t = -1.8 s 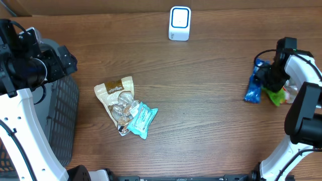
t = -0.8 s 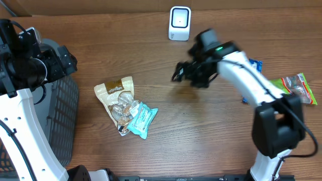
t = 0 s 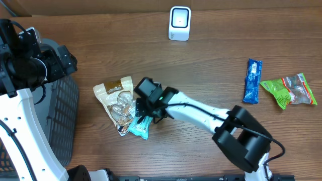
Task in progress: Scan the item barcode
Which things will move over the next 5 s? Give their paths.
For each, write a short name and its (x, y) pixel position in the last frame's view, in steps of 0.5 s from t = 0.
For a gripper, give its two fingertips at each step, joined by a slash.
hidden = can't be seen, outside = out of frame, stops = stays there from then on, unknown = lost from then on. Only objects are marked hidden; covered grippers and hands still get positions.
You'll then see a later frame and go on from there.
teal snack packet: (142, 121) (158, 113) (174, 102) (177, 99) (173, 101) (173, 101) (173, 101) (174, 100) (183, 101) (190, 102) (191, 103)
beige and brown snack pouch: (118, 105) (123, 105) (128, 105) stops
robot's right gripper: (138, 111)/(155, 112) (159, 108)/(170, 109) (172, 94)/(176, 94) (177, 78)/(185, 81) (177, 81)/(188, 79) (162, 99)/(171, 90) (158, 118)/(165, 107) (163, 115)/(171, 101) (175, 104)/(175, 103) (179, 107)/(179, 107) (176, 102)/(184, 97)

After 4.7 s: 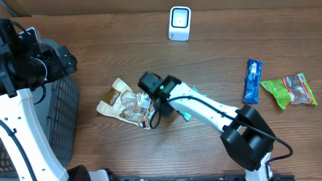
teal snack packet: (191, 103) (191, 103) (191, 101) (191, 99) (191, 97) (192, 95) (193, 94) (195, 100) (193, 108) stops
robot's right gripper: (170, 103)/(170, 103) (180, 105)/(188, 100) (176, 115)/(186, 106) (181, 111)/(188, 104) (185, 108)/(187, 105) (181, 108)/(187, 101) (188, 101)/(188, 101) (181, 114)/(181, 114) (168, 104)/(177, 100) (203, 92)/(221, 93) (203, 101)/(216, 102)

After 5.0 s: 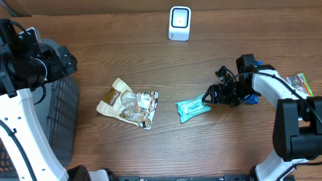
teal snack packet: (193, 108) (193, 108) (191, 108) (188, 108) (186, 109) (191, 111) (200, 108) (214, 88) (221, 76) (213, 87) (206, 97)
robot's right gripper: (203, 101)/(216, 102) (200, 106)/(208, 107) (203, 107)/(203, 107) (200, 106)/(206, 108) (187, 106)/(200, 107) (192, 105)/(195, 105) (207, 99)/(207, 99) (230, 73)/(230, 73) (227, 73)/(227, 73) (203, 85)/(203, 85) (179, 111)/(196, 102)

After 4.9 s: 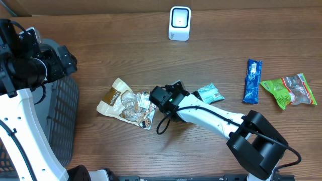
teal snack packet: (206, 97) (206, 97) (206, 97) (206, 97) (203, 97) (202, 97) (202, 97) (201, 101) (200, 103) stops
robot's right gripper: (183, 111)/(200, 101) (187, 87)/(206, 82) (207, 86)/(218, 88) (217, 103)/(217, 103) (218, 89)/(218, 89) (205, 83)/(210, 84) (217, 81)/(217, 81) (203, 85)/(203, 85) (199, 80)/(209, 80) (207, 95)/(222, 96) (204, 100)/(214, 100)

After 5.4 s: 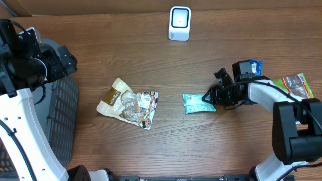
teal snack packet: (199, 104) (192, 99) (189, 78) (189, 53) (188, 25) (191, 12) (190, 14) (188, 12) (188, 9) (189, 11) (190, 11)
robot's right gripper: (203, 101)/(209, 101) (198, 99)/(198, 99) (197, 71)/(197, 71) (200, 57)/(200, 57) (195, 23)/(195, 23) (195, 14)/(195, 14) (189, 18)/(189, 18) (192, 17)/(192, 17) (190, 10)/(190, 10) (190, 14)/(190, 14) (190, 14)/(190, 14)

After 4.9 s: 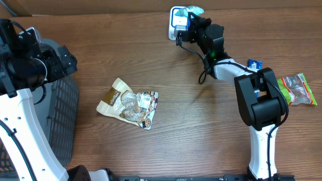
teal snack packet: (189, 12) (191, 11) (206, 24) (230, 46) (253, 68) (267, 81) (270, 83) stops
beige and brown snack pouch: (128, 105) (128, 105) (128, 105) (128, 105) (128, 105) (128, 105) (128, 105) (128, 105) (133, 103) (146, 101) (158, 98)
robot's right gripper: (190, 14)/(190, 14) (190, 15)/(190, 15) (188, 11)/(188, 11) (188, 71)/(188, 71) (261, 72)/(261, 72) (272, 71)/(285, 85) (223, 56)/(238, 63) (157, 89)/(174, 88) (141, 99)/(157, 95) (150, 101)/(151, 101) (175, 91)/(177, 91)

